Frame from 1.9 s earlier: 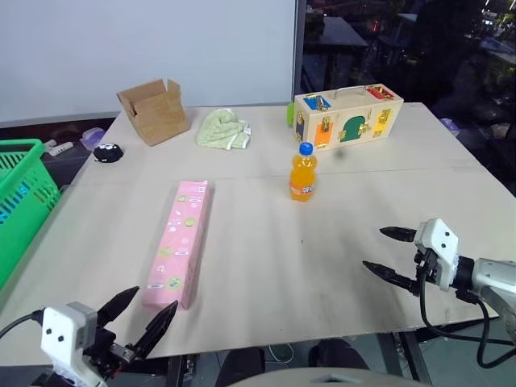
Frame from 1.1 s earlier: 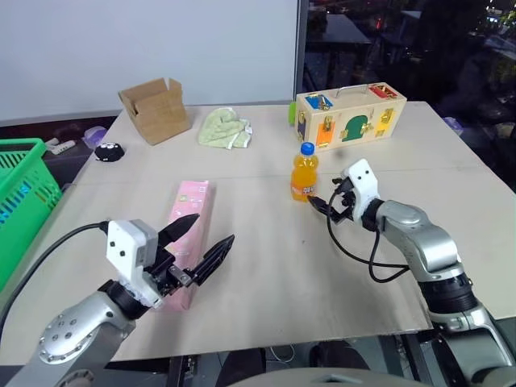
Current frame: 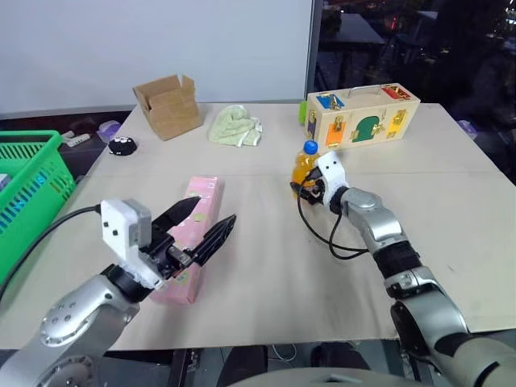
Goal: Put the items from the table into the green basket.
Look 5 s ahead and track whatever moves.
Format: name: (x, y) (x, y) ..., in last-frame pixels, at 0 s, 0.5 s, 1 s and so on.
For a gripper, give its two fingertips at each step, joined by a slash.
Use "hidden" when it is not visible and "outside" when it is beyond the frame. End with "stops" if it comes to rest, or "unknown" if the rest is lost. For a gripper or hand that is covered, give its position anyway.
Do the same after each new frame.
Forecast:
orange soda bottle: (306, 172) (277, 190) (268, 199) (264, 203) (262, 204) (252, 201) (204, 190) (122, 190) (23, 195) hidden hidden
long pink box: (189, 238) (187, 239) (183, 240) (182, 240) (182, 240) (182, 240) (182, 240) (197, 234) (223, 222) (224, 221) (218, 223)
left gripper: (201, 197)/(236, 214) (222, 190)/(252, 212) (237, 188)/(265, 214) (251, 192)/(273, 214) (254, 189)/(279, 214) (245, 189)/(270, 208) (193, 184)/(224, 193) (147, 185)/(184, 188) outside outside outside
right gripper: (310, 170)/(289, 183) (277, 187)/(262, 211) (266, 196)/(254, 223) (262, 200)/(251, 226) (261, 201)/(251, 227) (261, 189)/(250, 224) (260, 179)/(248, 218) (242, 174)/(230, 215) (213, 168)/(202, 213) (183, 142)/(169, 190) (170, 127)/(155, 175)

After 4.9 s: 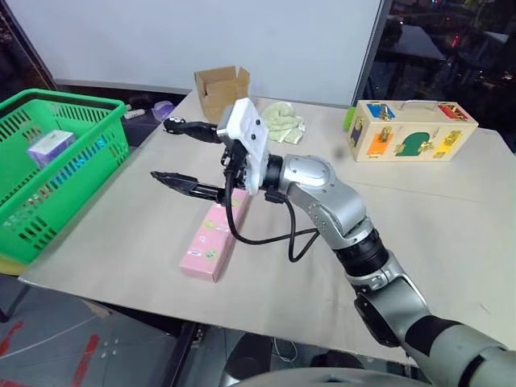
long pink box: (220, 223) (211, 225) (202, 228) (193, 231) (185, 236) (178, 240) (176, 241) (175, 239) (168, 228) (161, 217) hidden
left gripper: outside outside outside (99, 174)/(139, 177) (147, 196)/(181, 202) (172, 211)/(203, 217) (167, 216)/(199, 222) (167, 223)/(198, 228) (157, 215)/(189, 219) (147, 206)/(181, 211) outside
right gripper: (164, 125)/(150, 173) (191, 136)/(176, 181) (217, 146)/(201, 189) (249, 163)/(236, 204) (277, 184)/(266, 225) (293, 195)/(284, 236) (292, 194)/(283, 236) (291, 195)/(283, 236) (289, 191)/(280, 233) (286, 188)/(278, 230) (259, 172)/(248, 216)

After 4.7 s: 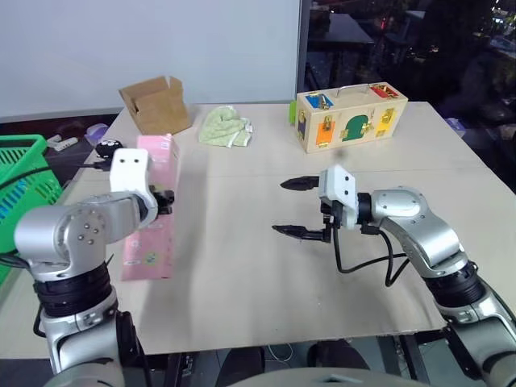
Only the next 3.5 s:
left gripper: (135, 199)/(172, 202) outside outside outside outside outside outside (156, 166)/(193, 174)
right gripper: (280, 185)/(271, 227) (246, 163)/(233, 209) (212, 142)/(195, 191) (186, 122)/(161, 173) (201, 122)/(178, 170) (227, 125)/(201, 169) (285, 142)/(259, 174) (336, 158)/(310, 182)

